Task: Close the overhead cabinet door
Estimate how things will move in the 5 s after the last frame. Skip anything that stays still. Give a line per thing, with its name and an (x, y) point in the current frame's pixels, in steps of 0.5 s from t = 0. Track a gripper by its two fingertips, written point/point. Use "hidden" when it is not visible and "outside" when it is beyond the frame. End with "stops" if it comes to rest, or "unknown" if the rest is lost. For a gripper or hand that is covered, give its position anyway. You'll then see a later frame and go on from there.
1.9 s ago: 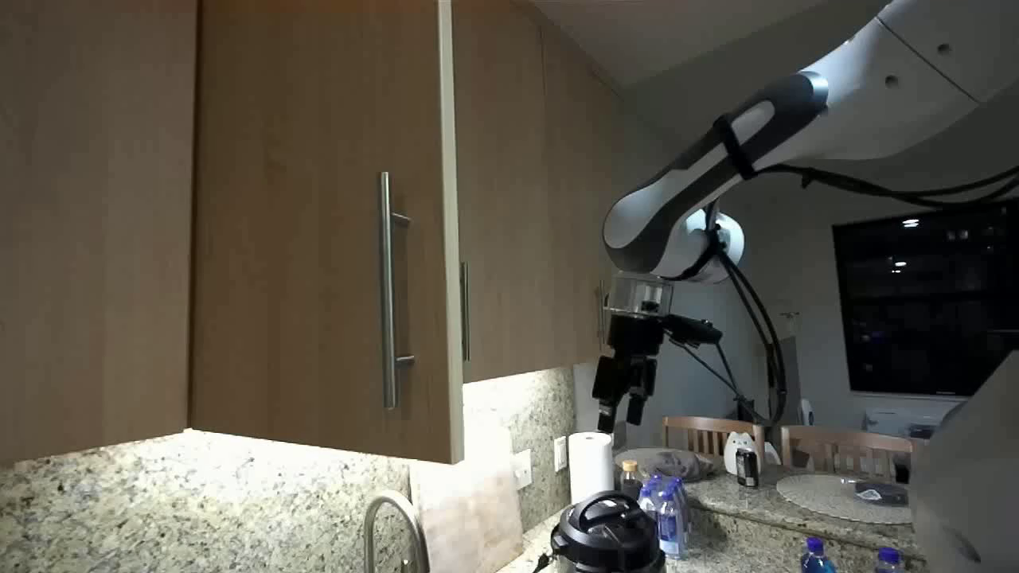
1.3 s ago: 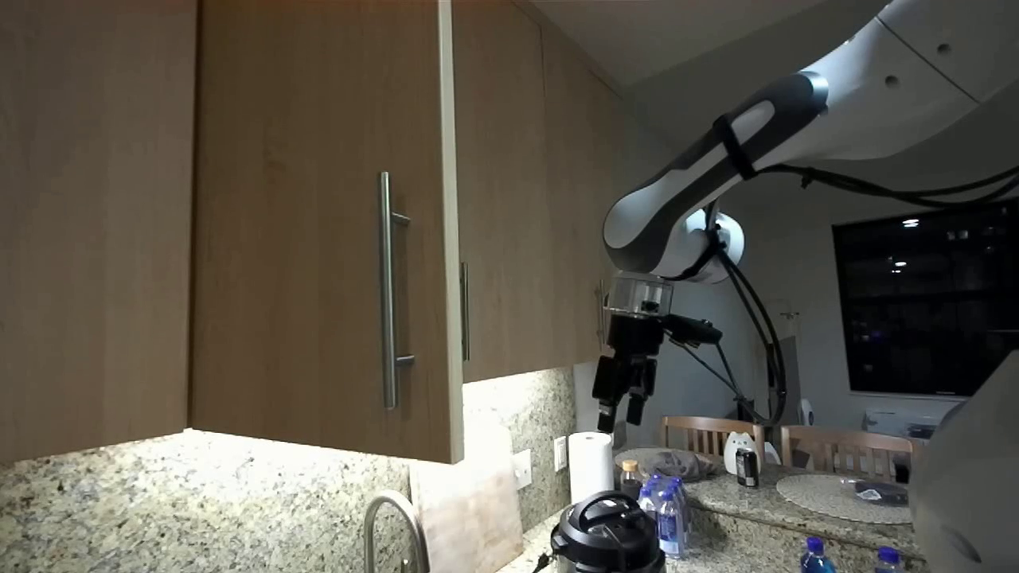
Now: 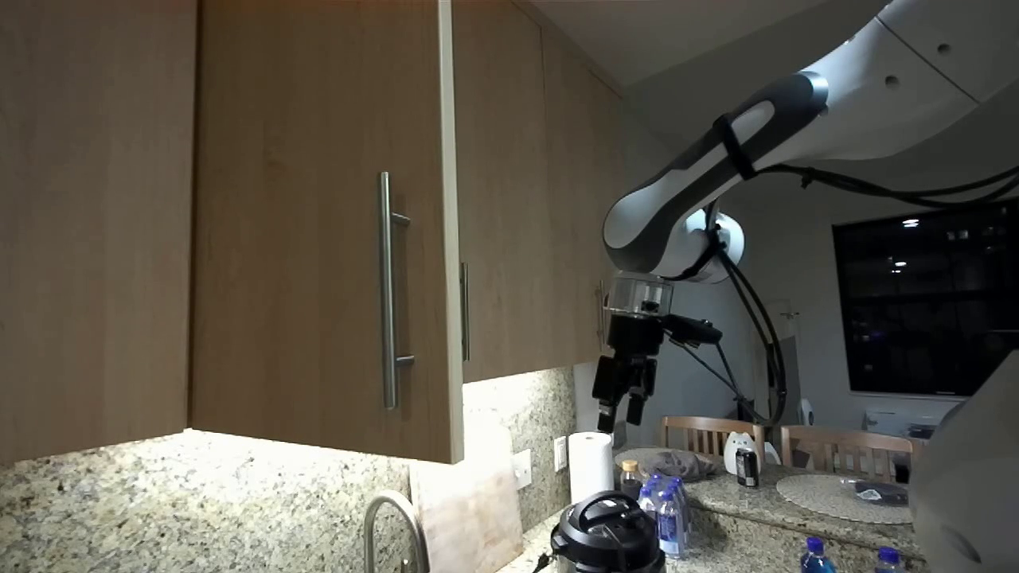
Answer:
gripper: (634, 424)/(607, 431) (634, 424)/(607, 431) (634, 424)/(607, 431) (634, 424)/(607, 431) (621, 417)/(596, 426) (638, 399)/(613, 415) (642, 339)/(620, 359) (626, 265)/(610, 290) (603, 232)/(590, 258) (596, 236)/(588, 259) (601, 247)/(597, 260)

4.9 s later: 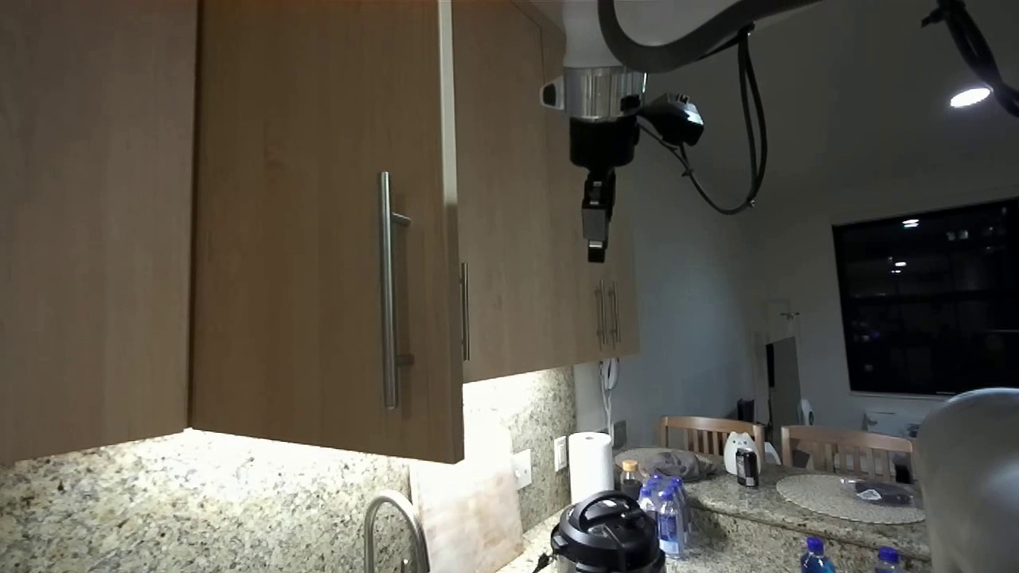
gripper: (601, 247)/(597, 260) (601, 247)/(597, 260) (601, 248)/(598, 260) (597, 249)/(594, 263) (577, 255)/(577, 257) (568, 198)/(567, 201) (559, 160)/(558, 163) (538, 115)/(537, 117) (539, 30)/(538, 32) outside outside

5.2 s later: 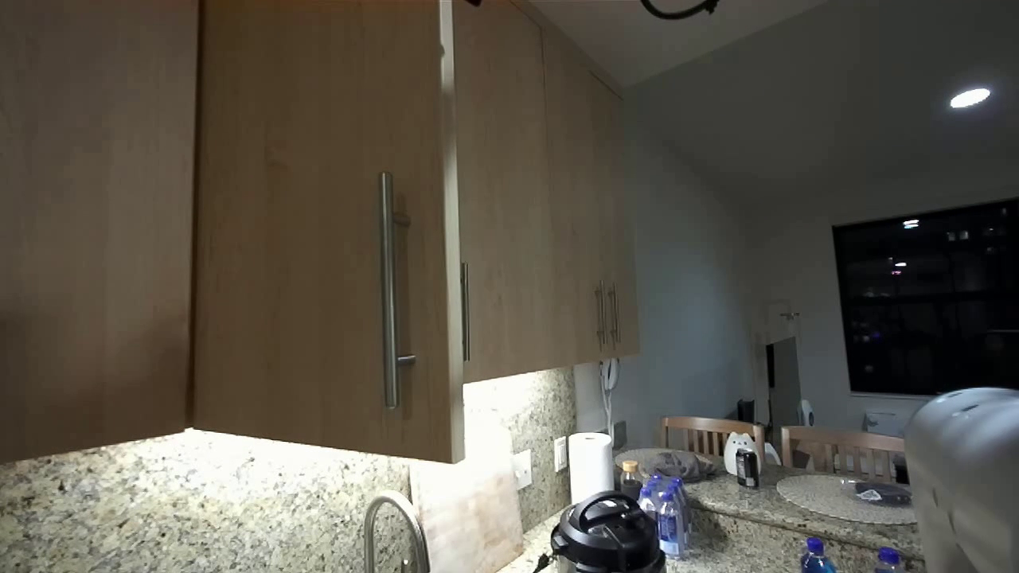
wooden cabinet door with metal handle: (323, 224) (323, 224) (323, 224) (326, 224) (333, 222) (341, 220) (347, 217) (349, 215) (349, 214) (345, 211) (341, 209)
gripper: outside outside outside outside/(404, 2) (403, 28)/(403, 31) (420, 58)/(419, 60) (438, 105)/(437, 107) (446, 151)/(446, 153) (449, 184)/(448, 185) (448, 198)/(447, 200) (443, 205)/(442, 207)

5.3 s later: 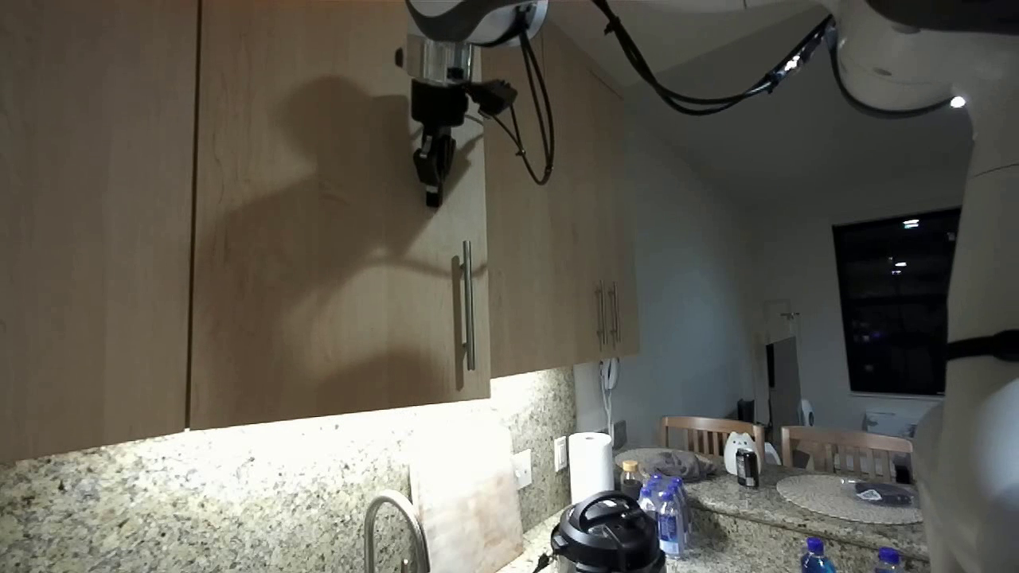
wooden cabinet door with metal handle: (339, 209) (336, 208) (331, 207) (325, 207) (318, 207) stops
gripper: (437, 204)/(436, 205) (427, 198)/(426, 199) (429, 193)/(428, 194) (429, 192)/(427, 194) (429, 193)/(427, 195) (437, 201)/(436, 203) (437, 208)/(436, 209) (472, 279)/(470, 280) (516, 319)/(506, 326) (553, 340)/(530, 354) (580, 356)/(552, 370)

